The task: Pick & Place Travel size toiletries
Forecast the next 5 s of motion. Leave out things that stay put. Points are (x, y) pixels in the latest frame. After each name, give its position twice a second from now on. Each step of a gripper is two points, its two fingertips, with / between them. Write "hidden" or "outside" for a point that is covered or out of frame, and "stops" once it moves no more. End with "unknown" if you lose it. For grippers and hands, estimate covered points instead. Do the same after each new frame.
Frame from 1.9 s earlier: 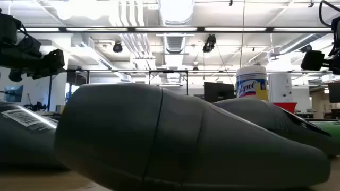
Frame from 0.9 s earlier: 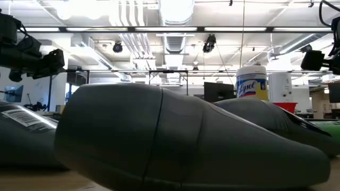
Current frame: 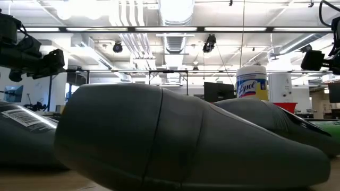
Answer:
robot's right gripper: (321, 68)/outside (321, 68)/outside (307, 61)/(320, 77) (268, 32)/(268, 55) (256, 11)/(259, 37) (276, 43)/(284, 69) (256, 48)/(268, 73) (326, 59)/outside outside outside outside

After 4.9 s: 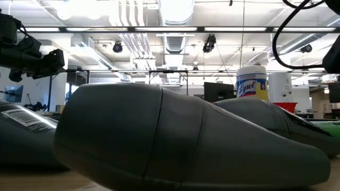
flat green toiletry bottle: hidden hidden hidden hidden hidden hidden (307, 66) (285, 80) hidden hidden hidden
robot's right gripper: outside outside outside outside outside outside outside (252, 73)/(261, 77) (248, 103)/(262, 107) (264, 86)/(277, 92) outside/(300, 91)

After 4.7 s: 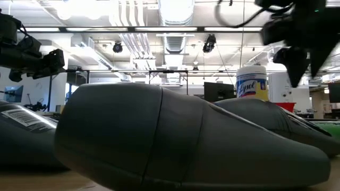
robot's left gripper: (56, 75)/(63, 73) (56, 75)/(63, 73) (56, 75)/(63, 73) (56, 75)/(63, 73) (56, 75)/(63, 73) (56, 75)/(63, 73) (56, 75)/(63, 73) (56, 75)/(63, 73) (50, 64)/(58, 61) (61, 67)/(64, 59) (85, 56)/(89, 51)
robot's right gripper: (316, 80)/(297, 87) outside/(318, 101) outside/(337, 127) outside (303, 75)/(305, 80) (256, 99)/(271, 104) (257, 66)/(264, 79) outside/(321, 84) outside/(320, 114) outside outside

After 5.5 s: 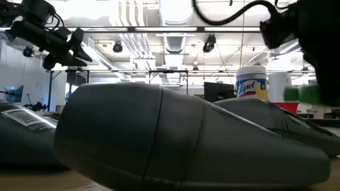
green toiletry bottle: (316, 95) (279, 98) hidden hidden hidden hidden hidden hidden hidden hidden hidden
robot's left gripper: (86, 64)/(91, 60) (86, 64)/(91, 60) (87, 63)/(92, 59) (74, 81)/(80, 77) (34, 75)/(17, 70) outside outside outside (18, 116)/(16, 116) (109, 78)/(111, 77) (116, 104)/(118, 103)
robot's right gripper: (328, 104)/(327, 104) (260, 98)/(272, 101) (243, 98)/(261, 105) (234, 86)/(253, 96) (236, 87)/(251, 96) (236, 87)/(249, 95) (238, 88)/(248, 94) (238, 86)/(246, 91) (235, 85)/(245, 92) (232, 77)/(243, 88) (231, 76)/(244, 87)

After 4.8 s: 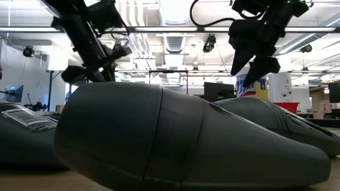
robot's left gripper: (113, 94)/(115, 93) (114, 107)/(122, 105) (131, 63)/(131, 54) (142, 103)/(134, 101) (124, 134)/(117, 139) (124, 87)/(125, 87) (117, 91)/(120, 90) (127, 85)/(135, 80) (131, 70)/(131, 62) (88, 61)/(83, 52) (66, 75)/(57, 67)
robot's right gripper: (232, 75)/(244, 87) (231, 76)/(244, 87) (232, 77)/(242, 86) (235, 78)/(243, 86) (236, 79)/(243, 86) (236, 77)/(243, 84) (234, 76)/(243, 84) (237, 77)/(247, 86) (259, 63)/(259, 82) (241, 65)/(241, 86) (241, 97)/(239, 106)

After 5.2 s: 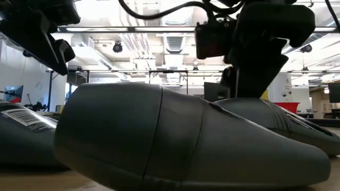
blue disposable razor: hidden hidden hidden (187, 46) (184, 46) (181, 45) (182, 42) (183, 42) (161, 51) (135, 62) hidden
robot's left gripper: (65, 73)/(57, 65) (71, 73)/(64, 66) (72, 72)/(65, 64) (107, 44)/(97, 43) (138, 36)/(131, 43) (151, 35)/(142, 44) (169, 38)/(163, 47) (166, 46)/(163, 50) (160, 54)/(158, 56) (132, 63)/(131, 64) (101, 84)/(104, 83)
robot's right gripper: (242, 117)/(236, 121) (243, 146)/(233, 144) (246, 133)/(244, 133) (207, 65)/(207, 68) (187, 45)/(188, 48) (186, 44)/(187, 47) (188, 42)/(189, 45) (188, 41)/(188, 45) (188, 37)/(189, 44) (197, 23)/(202, 38) (204, 27)/(215, 38)

